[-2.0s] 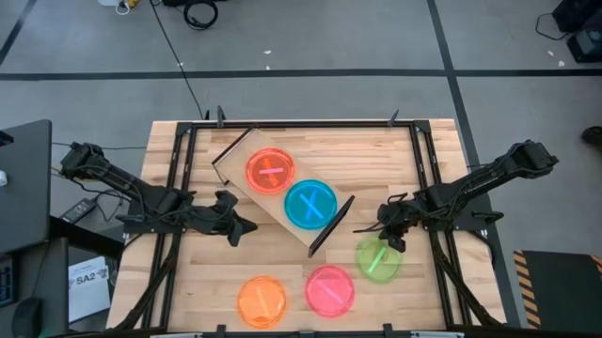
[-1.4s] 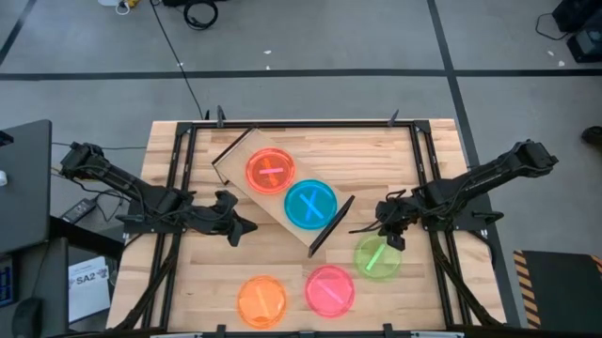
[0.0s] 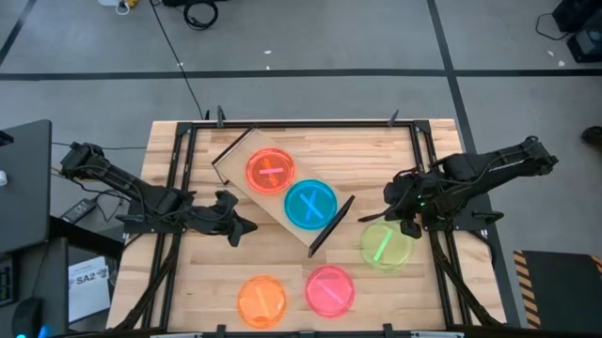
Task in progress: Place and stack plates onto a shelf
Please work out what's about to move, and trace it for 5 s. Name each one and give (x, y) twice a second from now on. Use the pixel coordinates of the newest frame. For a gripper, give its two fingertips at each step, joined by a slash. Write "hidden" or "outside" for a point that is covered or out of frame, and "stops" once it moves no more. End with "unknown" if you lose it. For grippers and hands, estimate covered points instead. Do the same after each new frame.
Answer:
green translucent plate: (387, 244) (379, 242) (361, 235) (330, 216) (311, 203) stops
robot's right gripper: (386, 221)/(386, 221) (383, 216)/(383, 215) (367, 209)/(367, 209) (338, 189)/(338, 189) (322, 181)/(322, 181) (319, 176)/(319, 175) (322, 180)/(322, 180) (322, 179)/(322, 179) stops

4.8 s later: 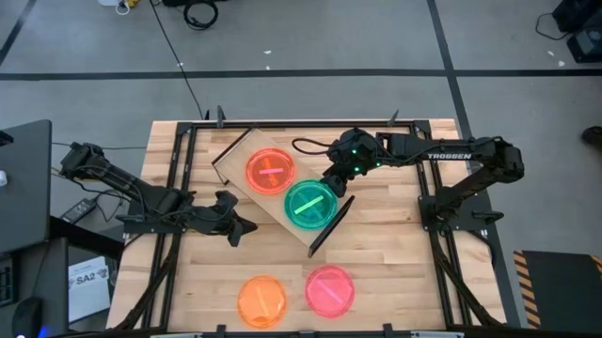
robot's left gripper: (256, 225)/(257, 227) (259, 231)/(260, 234) (251, 269)/(252, 272) (241, 283)/(243, 286) (240, 281)/(242, 283) (242, 282)/(245, 284) (243, 282)/(246, 284) (248, 288)/(250, 290) stops

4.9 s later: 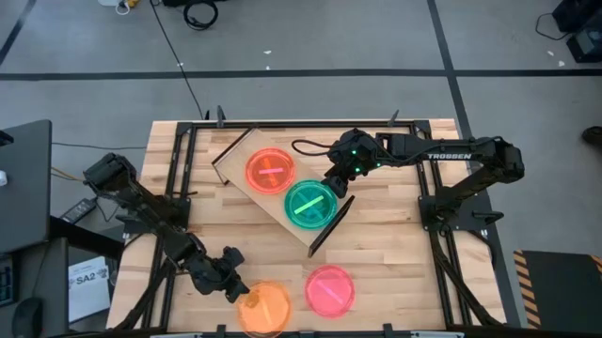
orange translucent plate: (263, 309) (262, 308) (275, 277) (274, 234) (267, 214) (261, 194) (257, 177) (261, 173) (266, 169) stops
robot's left gripper: (248, 291)/(249, 292) (248, 289)/(248, 289) (256, 264)/(256, 264) (253, 227)/(254, 227) (256, 204)/(256, 204) (245, 178)/(245, 178) (232, 173)/(232, 173) (241, 168)/(241, 168) (245, 160)/(245, 160) stops

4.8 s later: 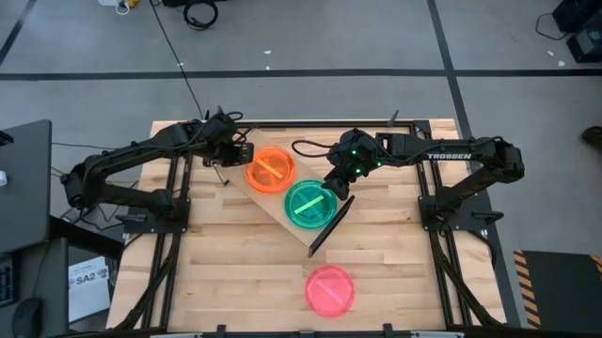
robot's left gripper: (246, 162)/(247, 162) (245, 163)/(248, 163) (244, 164)/(250, 163) (242, 161)/(248, 162) (242, 176)/(246, 179) (251, 188)/(254, 194) (253, 192)/(255, 198) stops
robot's right gripper: (322, 187)/(325, 181) (322, 187)/(325, 181) (322, 187)/(325, 181) (322, 187)/(325, 181) (338, 186)/(340, 179) (354, 214)/(354, 205) (358, 254)/(359, 245) (354, 277)/(357, 268) (352, 281)/(355, 272) stops

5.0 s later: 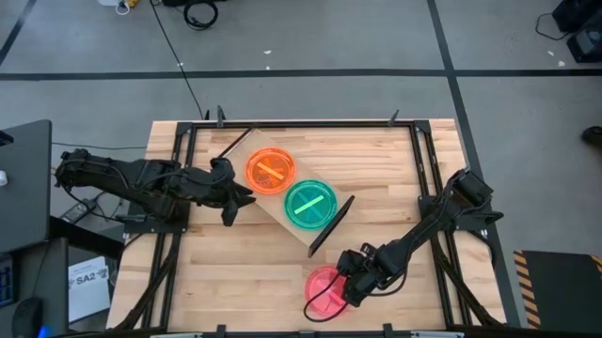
pink translucent plate: (329, 291) (329, 291) (330, 291) (332, 294) (338, 299) (347, 296) (358, 288) (369, 280) (371, 272) (363, 261) (339, 235)
robot's right gripper: (348, 281)/(352, 273) (347, 282)/(351, 274) (347, 283)/(351, 274) (348, 280)/(350, 277) (349, 279)/(349, 279) (352, 280)/(352, 280) (365, 268)/(365, 268) (379, 256)/(379, 256) (388, 251)/(388, 251) (375, 238)/(375, 238) (352, 214)/(352, 214)

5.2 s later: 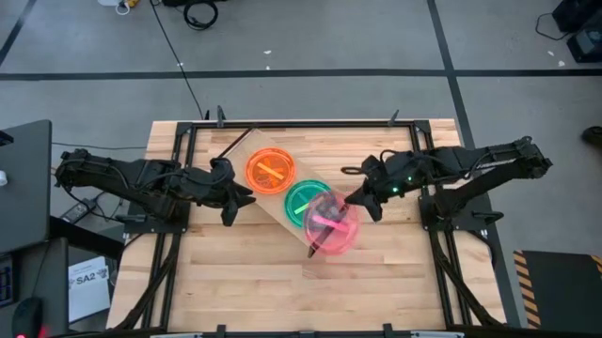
pink translucent plate: (331, 223) (325, 207) (319, 207) (316, 205) (313, 203) stops
robot's left gripper: (253, 192)/(256, 199) (257, 196)/(260, 203) (264, 198)/(266, 205) stops
robot's right gripper: (346, 203)/(346, 203) (341, 187)/(341, 187) (334, 187)/(334, 186) (325, 188)/(325, 188) (322, 182)/(322, 181) (323, 183)/(323, 183) stops

